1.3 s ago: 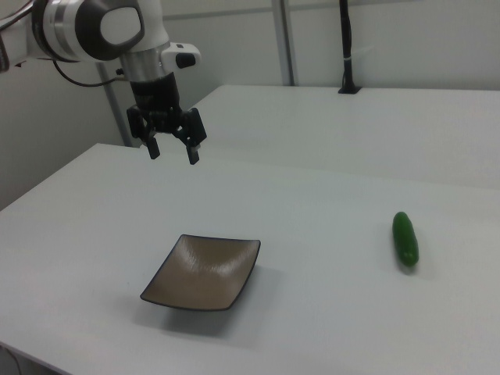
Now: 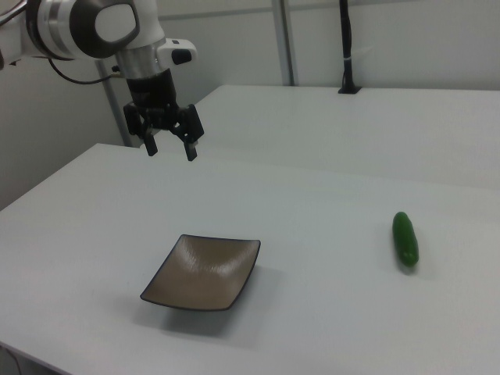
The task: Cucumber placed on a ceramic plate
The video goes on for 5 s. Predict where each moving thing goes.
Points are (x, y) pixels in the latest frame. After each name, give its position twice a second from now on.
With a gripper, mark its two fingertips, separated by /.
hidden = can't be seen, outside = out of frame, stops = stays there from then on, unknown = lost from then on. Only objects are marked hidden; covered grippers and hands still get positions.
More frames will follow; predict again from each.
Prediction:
green cucumber: (405, 239) (405, 239) (405, 239) (405, 239) (405, 239) (405, 239) (405, 239) (405, 235) (404, 221) (349, 204) (286, 186)
gripper: (193, 159)/(157, 155) (234, 165)/(192, 166) (304, 151)/(263, 153) (368, 164)/(328, 165) (399, 195)/(360, 193) (420, 222)/(381, 219) (427, 243)/(389, 238) (422, 245)/(396, 242) (419, 236)/(400, 235) (387, 187)/(366, 186) (309, 171)/(288, 170)

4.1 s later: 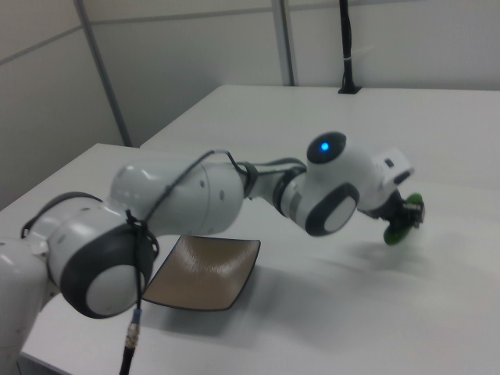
green cucumber: (404, 219) (340, 201) (276, 183) (224, 179) (210, 222) (202, 254) (202, 274) (202, 278) stops
gripper: (419, 227)/(400, 226) (376, 180)/(356, 180) (299, 171)/(278, 170) (235, 183)/(214, 182) (214, 228)/(194, 225) (221, 262)/(202, 259) (216, 273)/(196, 270) (221, 266)/(190, 261) (206, 191)/(168, 185) (186, 156)/(151, 146) (211, 141)/(177, 132)

